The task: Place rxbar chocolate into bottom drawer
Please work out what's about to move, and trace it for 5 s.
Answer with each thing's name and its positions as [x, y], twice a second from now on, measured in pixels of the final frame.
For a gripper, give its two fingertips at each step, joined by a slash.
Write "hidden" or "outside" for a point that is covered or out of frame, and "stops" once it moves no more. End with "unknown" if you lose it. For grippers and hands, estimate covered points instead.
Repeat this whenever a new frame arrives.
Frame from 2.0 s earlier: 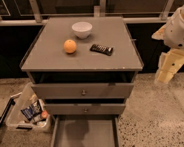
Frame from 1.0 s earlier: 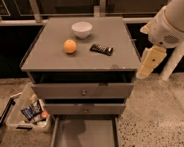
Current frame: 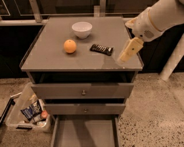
robot gripper with yellow fingers: [119, 62]/[126, 24] [113, 59]/[120, 25] [110, 59]/[116, 27] [105, 59]/[114, 32] [102, 59]/[112, 37] [100, 58]/[110, 38] [98, 58]/[108, 40] [98, 56]/[106, 42] [98, 55]/[104, 43] [99, 52]/[103, 45] [99, 52]/[102, 45]

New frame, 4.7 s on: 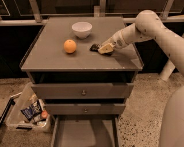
black chocolate rxbar: [101, 49] [101, 49] [104, 50] [108, 51] [114, 52] [118, 58] [118, 68] [118, 80] [115, 88] [111, 93] [105, 101]
robot gripper with yellow fingers: [99, 52]/[102, 45] [99, 52]/[102, 45] [102, 52]/[105, 45] [107, 53]/[109, 46] [112, 55]/[115, 47] [116, 61]/[119, 53] [116, 71]/[120, 62] [115, 84]/[119, 73] [112, 92]/[116, 82] [109, 97]/[113, 87] [103, 104]/[107, 95]

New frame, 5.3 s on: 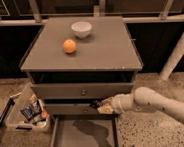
black chocolate rxbar: [100, 107] [101, 111] [103, 113] [103, 114] [102, 117] [101, 123] [101, 128] [101, 131] [99, 134] [95, 135] [93, 136]
robot gripper with yellow fingers: [99, 110]/[102, 102] [99, 115]/[103, 106] [101, 117]/[105, 109] [101, 118]/[104, 110] [99, 120]/[103, 113] [99, 126]/[102, 119] [99, 131]/[103, 124] [99, 134]/[102, 127] [97, 137]/[100, 130] [94, 139]/[97, 131] [92, 140]/[94, 132]

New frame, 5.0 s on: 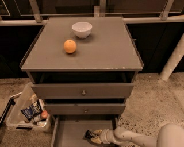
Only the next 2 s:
robot gripper with yellow fingers: [92, 140]/[94, 132] [92, 140]/[95, 132] [92, 140]/[95, 132] [91, 143]/[96, 130] [90, 146]/[98, 128]

